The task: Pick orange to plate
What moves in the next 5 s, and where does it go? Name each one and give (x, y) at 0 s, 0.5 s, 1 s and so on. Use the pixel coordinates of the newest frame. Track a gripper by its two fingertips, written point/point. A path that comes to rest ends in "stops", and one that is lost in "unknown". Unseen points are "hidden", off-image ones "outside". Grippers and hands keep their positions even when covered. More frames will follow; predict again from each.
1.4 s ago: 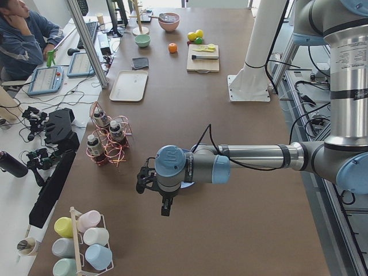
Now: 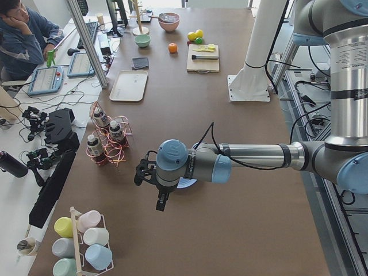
blue plate: (180, 168) (180, 168) (180, 168) (180, 168) (180, 168) (180, 168) (180, 167) (179, 162) (177, 158) (175, 138) (173, 112)
robot's left gripper: (160, 205)/(167, 183) (157, 202)/(164, 181) (147, 199)/(157, 180) (150, 193)/(159, 174) (159, 193)/(165, 175) (169, 195)/(174, 178) (172, 193)/(177, 181) (174, 190)/(176, 183) (171, 179)/(172, 178) (162, 143)/(162, 142) (166, 109)/(166, 108)
robot's right gripper: outside outside outside outside (178, 7)/(177, 2) (177, 9)/(177, 5) stops

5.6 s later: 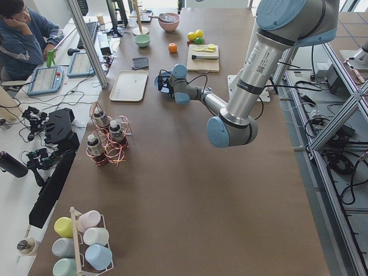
robot's left gripper: (169, 94)/(169, 93) (169, 94)/(169, 93) (166, 102)/(166, 90) (152, 134)/(156, 119) (140, 173)/(149, 155) (146, 192)/(157, 173) (151, 195)/(161, 176) (153, 197)/(163, 177) stops
robot's right gripper: (177, 9)/(176, 5) (177, 10)/(176, 5) (175, 11)/(174, 6) (169, 22)/(170, 17) (166, 35)/(168, 29) (168, 41)/(169, 35) (170, 45)/(170, 39) (171, 47)/(171, 40) (171, 48)/(171, 42) (170, 49)/(171, 43) (167, 54)/(170, 49)

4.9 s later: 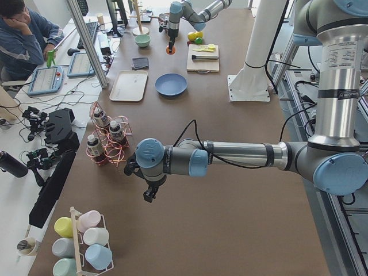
orange: (171, 50) (171, 64) (172, 77) (173, 83) stops
robot's left gripper: (154, 197)/(164, 178) (154, 197)/(164, 178) (154, 198)/(164, 178) (154, 198)/(164, 179) (155, 198)/(164, 179) (156, 201)/(165, 181) (156, 202)/(166, 183) (157, 203)/(166, 183) (157, 203)/(166, 183) (157, 203)/(166, 184) (159, 207)/(167, 187)
robot's right gripper: (168, 50)/(170, 45) (164, 67)/(168, 63) (168, 79)/(173, 74) (168, 84)/(173, 78) (166, 83)/(172, 77) (158, 64)/(163, 58) (161, 26)/(162, 20) (174, 5)/outside outside outside outside

